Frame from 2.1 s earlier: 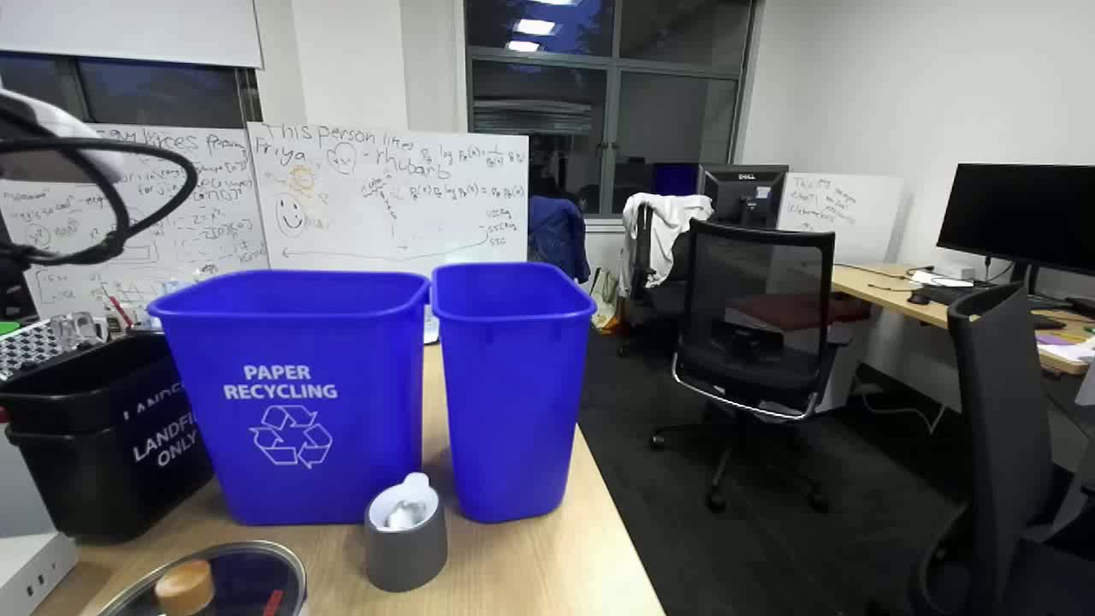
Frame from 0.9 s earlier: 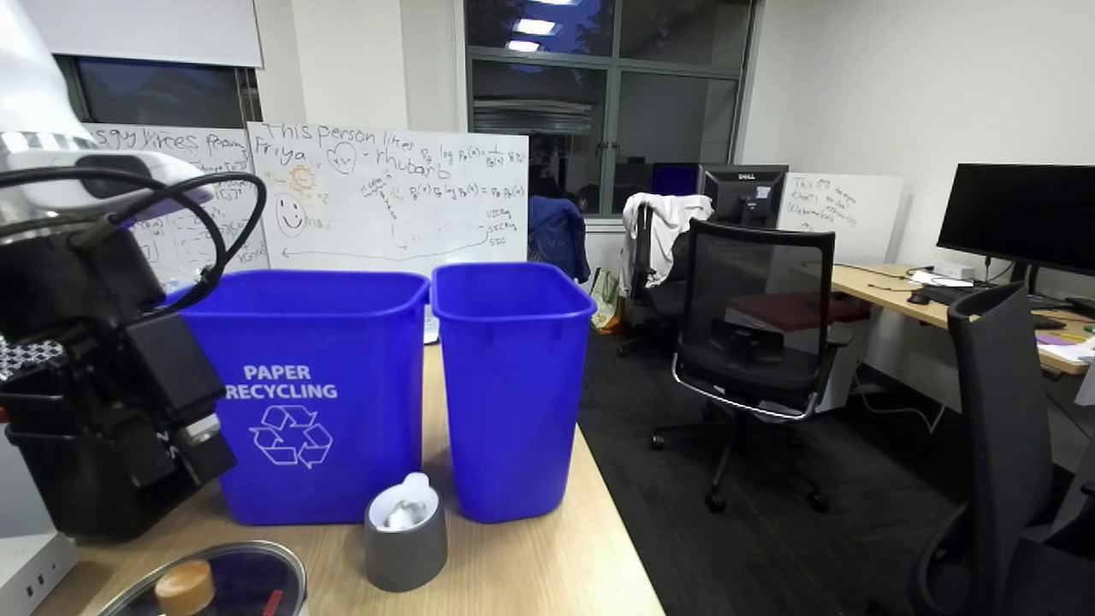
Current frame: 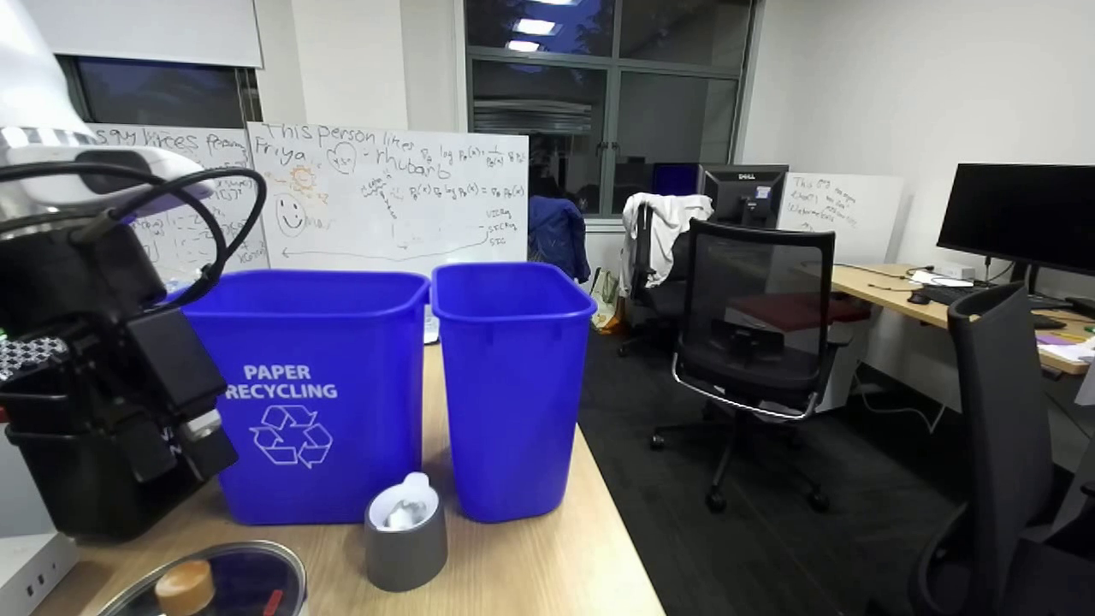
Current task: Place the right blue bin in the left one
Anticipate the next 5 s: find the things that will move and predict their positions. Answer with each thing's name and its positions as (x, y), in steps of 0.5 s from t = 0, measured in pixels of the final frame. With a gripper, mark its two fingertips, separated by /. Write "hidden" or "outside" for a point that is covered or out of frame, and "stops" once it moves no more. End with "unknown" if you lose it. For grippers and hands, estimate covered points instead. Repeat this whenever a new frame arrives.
black two-finger gripper: (219, 467)/(200, 445) (327, 356)/(290, 352) (436, 358)/(405, 347) (433, 348)/(402, 339) (459, 353)/(445, 330) (487, 358)/(492, 321) (500, 361)/(515, 315) (488, 340)/(515, 288) (482, 354)/(518, 296) (486, 359)/(515, 318) (481, 356)/(488, 341)

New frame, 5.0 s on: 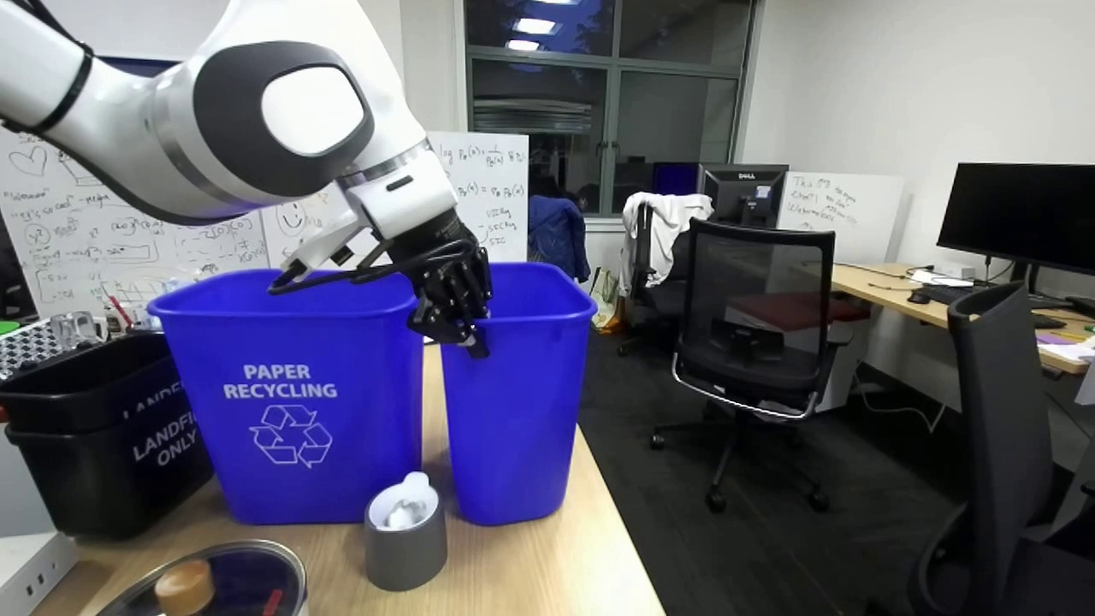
blue paper recycling bin: (510, 392) (525, 388) (536, 377) (531, 319) (526, 261) (520, 215) (516, 192) (511, 169) (505, 151) (496, 138) (449, 97)
black two-finger gripper: (481, 356)/(488, 341) (494, 358)/(499, 341) (505, 351)/(509, 334) (509, 293)/(512, 276) (513, 234)/(515, 217) (515, 187)/(517, 170) (514, 162)/(516, 145) (514, 137)/(515, 121) (509, 115)/(511, 100) (498, 99)/(500, 84) (448, 52)/(451, 38)

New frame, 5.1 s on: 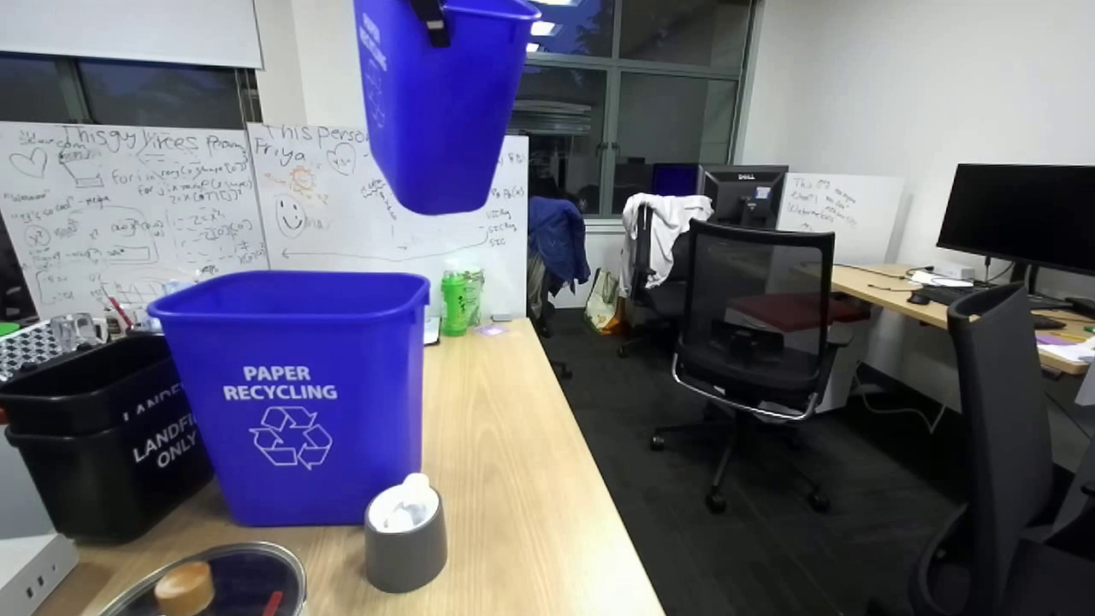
blue paper recycling bin: (441, 91) (422, 85) (416, 95) (376, 84) (295, 52) (220, 55) (168, 74) (164, 77) (147, 96) (138, 91) (149, 110)
black two-finger gripper: (440, 44)/(443, 31) (415, 31)/(419, 19) (405, 37)/(410, 24) (402, 41)/(407, 27) outside outside outside outside outside outside (289, 41)/(279, 34)

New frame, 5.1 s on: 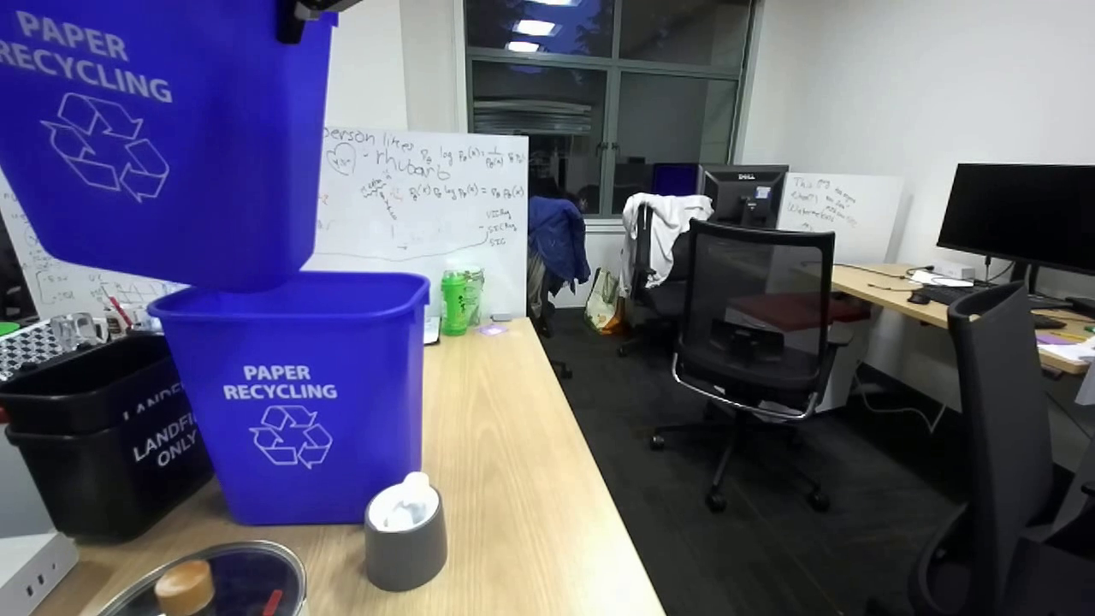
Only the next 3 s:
blue paper recycling bin: (151, 113) (181, 143) (204, 156) (249, 198) (302, 286) (308, 306) (308, 306)
black two-finger gripper: (289, 41)/(279, 34) (338, 62)/(326, 59) (366, 76)/(354, 72) (403, 96)/(391, 93) (409, 110)/(372, 96) stops

